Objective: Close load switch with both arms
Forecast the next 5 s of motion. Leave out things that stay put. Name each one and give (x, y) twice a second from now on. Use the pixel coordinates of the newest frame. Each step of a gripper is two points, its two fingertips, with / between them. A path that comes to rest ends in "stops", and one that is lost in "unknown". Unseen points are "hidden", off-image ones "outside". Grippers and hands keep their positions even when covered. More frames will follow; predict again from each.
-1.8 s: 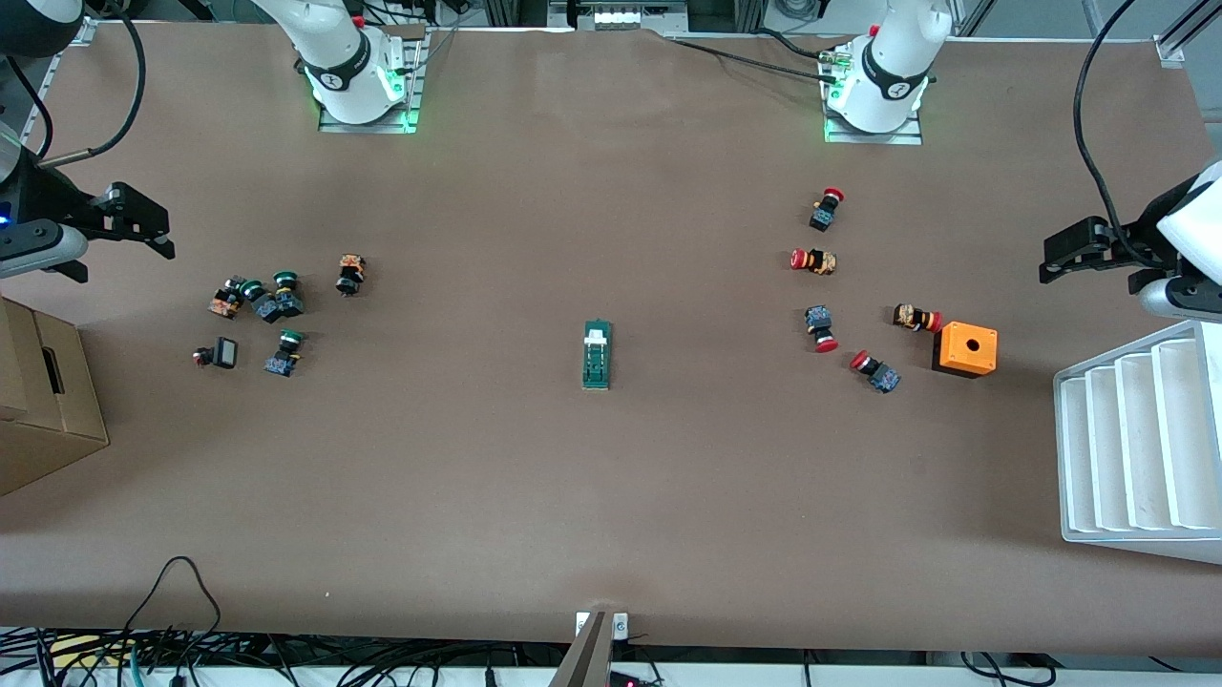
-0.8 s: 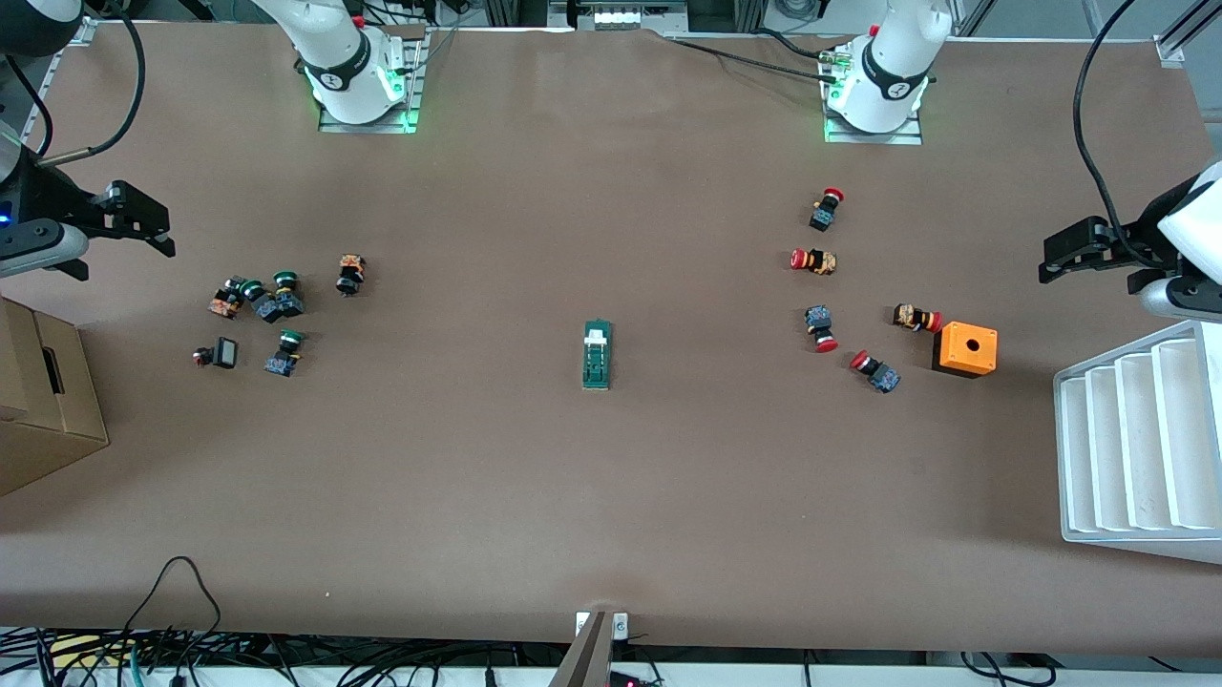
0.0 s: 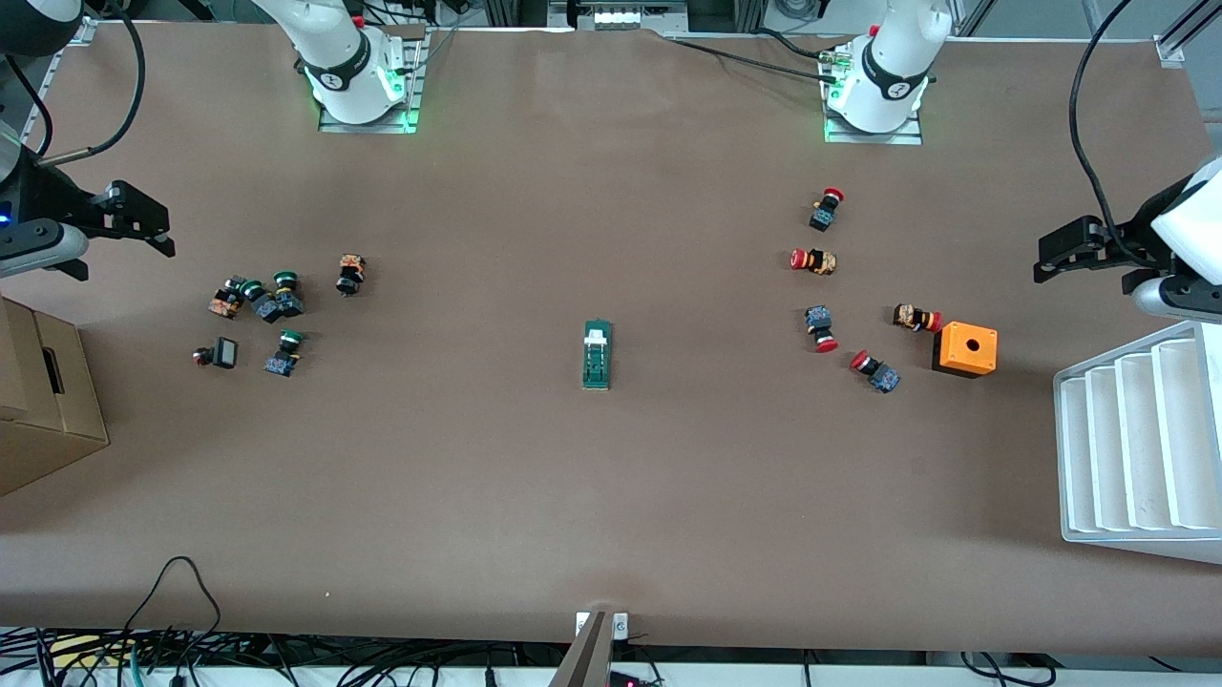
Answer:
robot's left gripper: (1037, 275)/(1120, 287) (996, 273)/(1077, 290) (950, 273)/(1026, 292) (843, 277)/(917, 292) (737, 271)/(809, 281) (658, 271)/(727, 278) (613, 278)/(676, 283) (585, 289)/(643, 292) (586, 311)/(640, 313) (586, 322)/(638, 327) (579, 317)/(630, 324)

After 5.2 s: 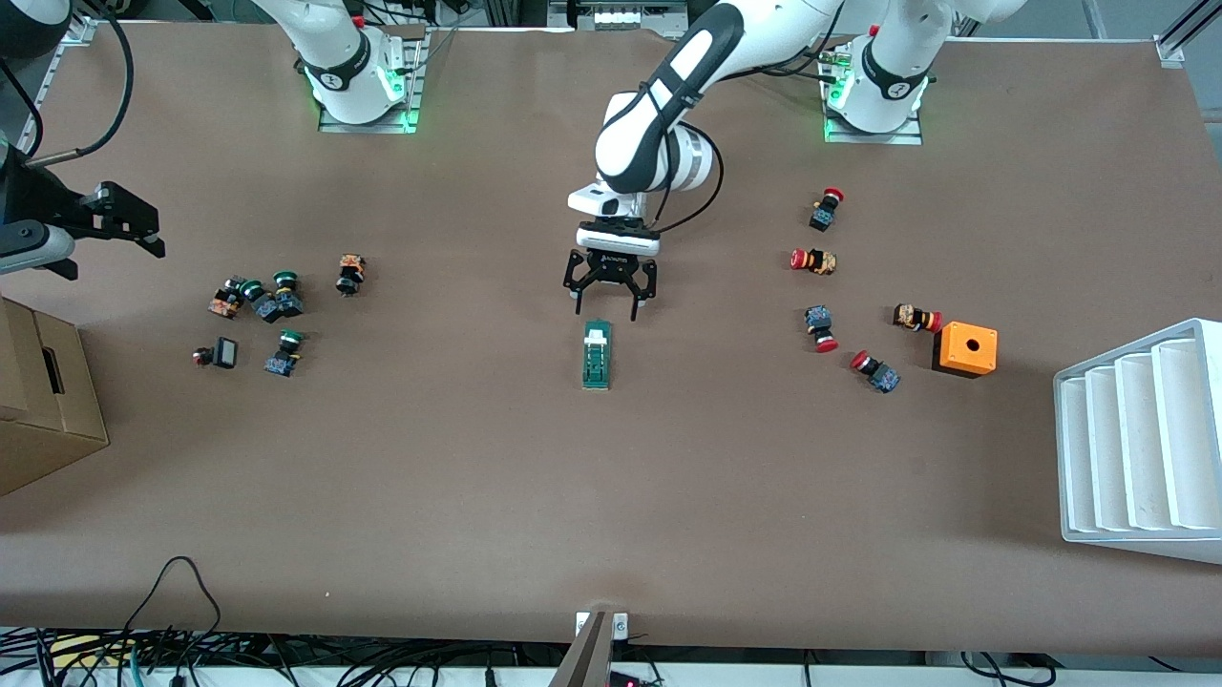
robot's left gripper: (577, 316)/(628, 322) (576, 316)/(625, 323) (573, 319)/(621, 324) (570, 323)/(618, 328) (570, 327)/(618, 334) (574, 334)/(622, 341) (577, 337)/(622, 345) (579, 340)/(620, 347) (580, 342)/(617, 348) stops
robot's right gripper: (80, 274)/(160, 253) (77, 273)/(157, 253) (77, 273)/(157, 253) (77, 273)/(157, 253) (74, 273)/(154, 253) (100, 292)/(174, 272) (133, 323)/(197, 318) (196, 348)/(245, 367) (290, 386)/(326, 423) (350, 412)/(372, 460) (427, 420)/(439, 475)

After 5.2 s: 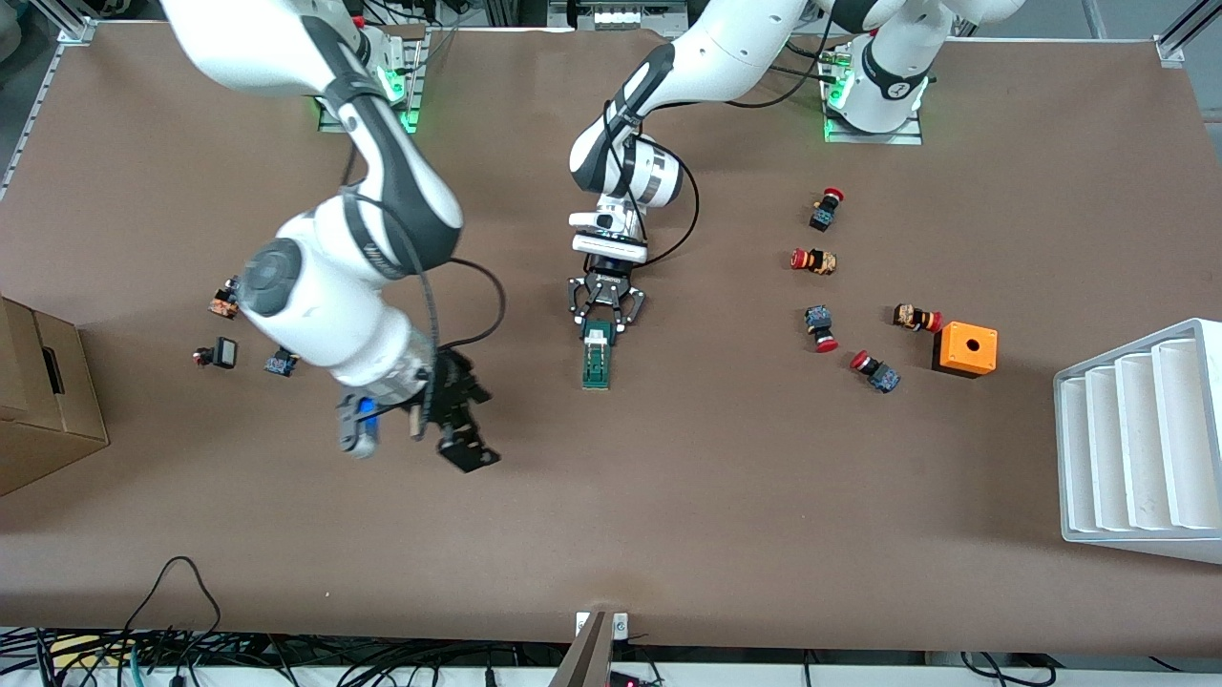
robot's right gripper: (481, 404)/(490, 460) (554, 372)/(559, 423) (572, 366)/(577, 400) (595, 343)/(599, 371) (595, 337)/(599, 361) (596, 335)/(600, 358) stops

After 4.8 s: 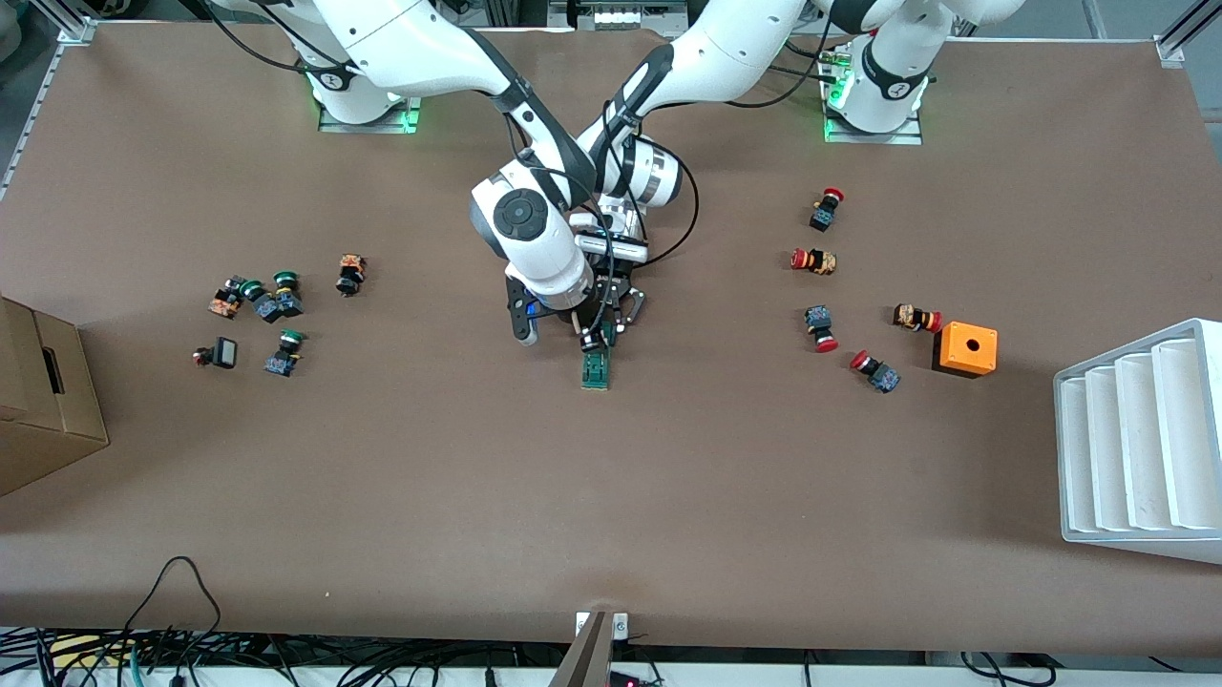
robot's right gripper: (596, 327)/(601, 349) (597, 330)/(601, 346) (597, 330)/(600, 342) (596, 331)/(598, 343) (585, 347)/(587, 359) (584, 348)/(586, 360) (591, 344)/(593, 357) (595, 342)/(597, 353) (596, 349)/(598, 360) (596, 355)/(598, 366) (593, 362)/(595, 374)

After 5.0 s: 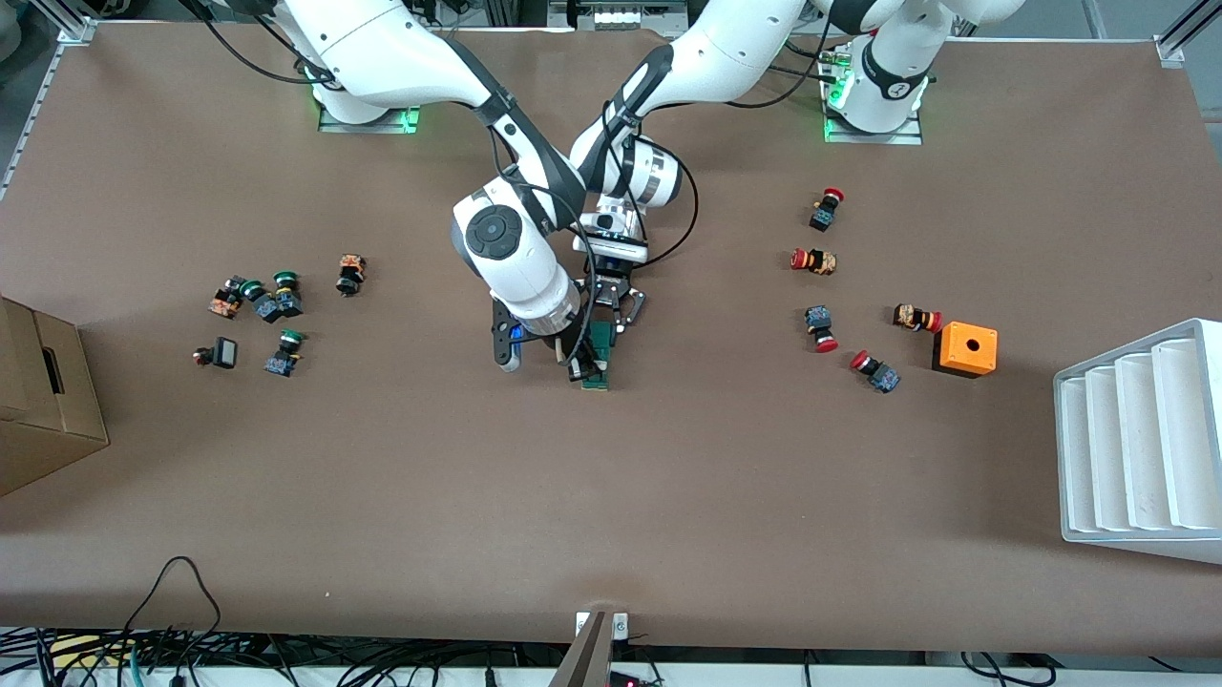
robot's left gripper: (582, 344)/(608, 349) (582, 344)/(608, 349) (582, 344)/(608, 349) (582, 344)/(608, 349) (582, 344)/(608, 349) (582, 344)/(608, 349) (582, 344)/(608, 349) (578, 344)/(610, 350) (565, 341)/(613, 350) stops
robot's right gripper: (593, 362)/(595, 374) (595, 369)/(596, 381) (593, 373)/(594, 385) (593, 378)/(594, 391) (592, 380)/(593, 393) (587, 380)/(589, 397) (531, 371)/(538, 423) (381, 331)/(413, 378) (241, 280)/(294, 308) (129, 263)/(196, 269) (87, 265)/(160, 261)

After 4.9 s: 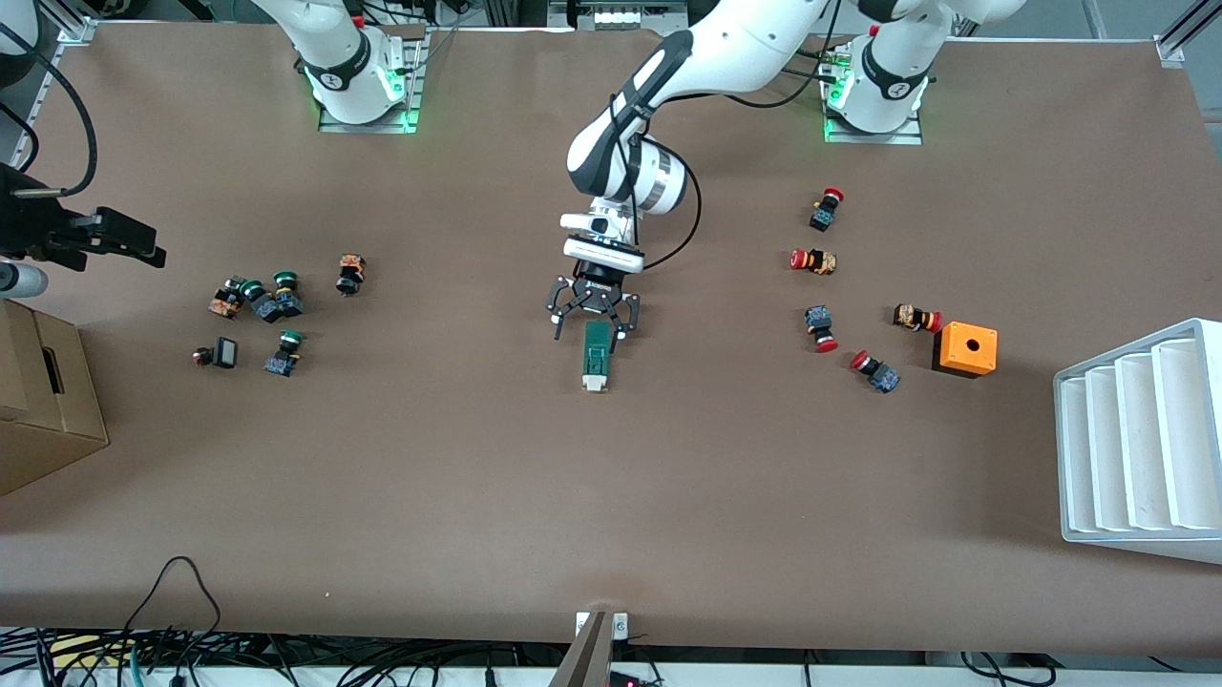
robot's left gripper: (556, 344)/(607, 356) (559, 344)/(613, 356) (558, 336)/(613, 344) (563, 333)/(620, 336) (576, 331)/(635, 330) (599, 320)/(660, 313) (653, 328)/(719, 320) (725, 333)/(796, 327) (815, 332)/(890, 332) (902, 331)/(980, 336) (998, 304)/(1078, 313)
robot's right gripper: (89, 265)/(161, 262) (75, 262)/(151, 257) (55, 262)/(136, 253) (76, 265)/(156, 254) (96, 268)/(176, 254) (115, 269)/(194, 253) stops

